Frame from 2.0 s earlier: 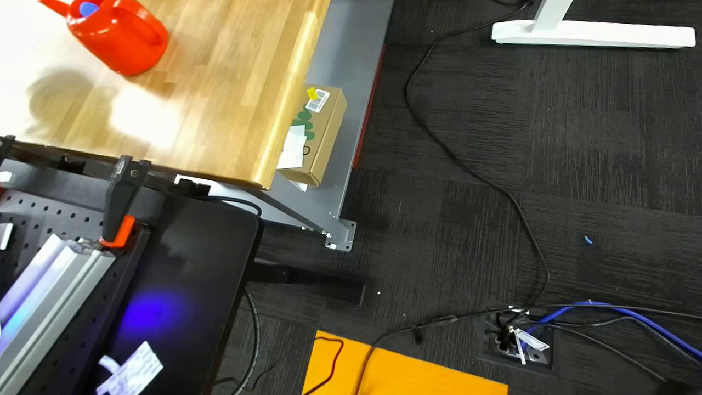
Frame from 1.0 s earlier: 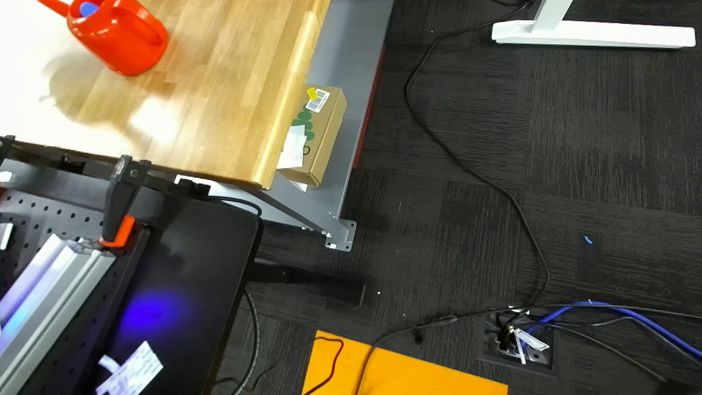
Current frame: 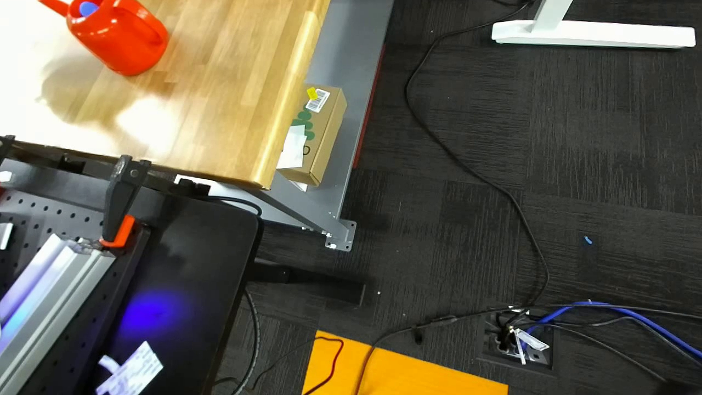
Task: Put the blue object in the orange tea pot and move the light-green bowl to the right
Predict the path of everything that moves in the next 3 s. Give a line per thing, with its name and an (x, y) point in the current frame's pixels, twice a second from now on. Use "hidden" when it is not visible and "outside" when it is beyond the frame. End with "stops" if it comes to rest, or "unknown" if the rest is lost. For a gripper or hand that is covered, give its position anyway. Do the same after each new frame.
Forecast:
light-green bowl: hidden (0, 31) (11, 29) (27, 27) (24, 16) (22, 24) (24, 24)

